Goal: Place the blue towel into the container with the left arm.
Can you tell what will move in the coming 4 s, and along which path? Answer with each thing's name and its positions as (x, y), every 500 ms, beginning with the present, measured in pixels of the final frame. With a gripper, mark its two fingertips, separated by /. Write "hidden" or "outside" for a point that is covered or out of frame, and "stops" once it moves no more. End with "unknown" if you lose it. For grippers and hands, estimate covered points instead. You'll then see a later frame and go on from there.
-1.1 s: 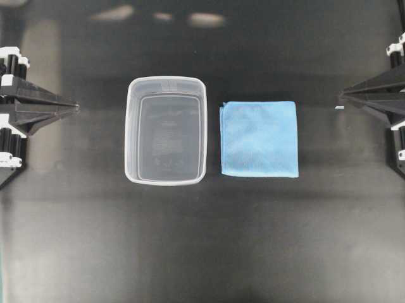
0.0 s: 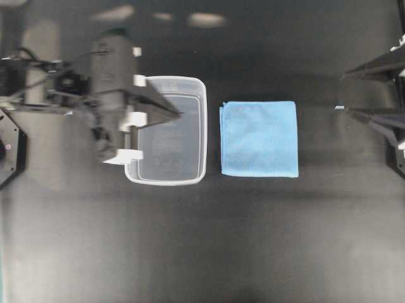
blue towel: (259, 139) (259, 139) (259, 139) (259, 139) (255, 138) (224, 127) (193, 116) (179, 123) (169, 134)
robot's left gripper: (178, 110)/(178, 115) (228, 85)/(228, 134) (260, 106)/(261, 147) (258, 119)/(258, 156) (262, 141)/(262, 147) (265, 112)/(265, 119) (183, 106)/(183, 113) (172, 101)/(171, 108) (166, 84)/(165, 131)
robot's right gripper: (352, 116)/(345, 70) (363, 117)/(355, 66) (386, 117)/(377, 65) stops

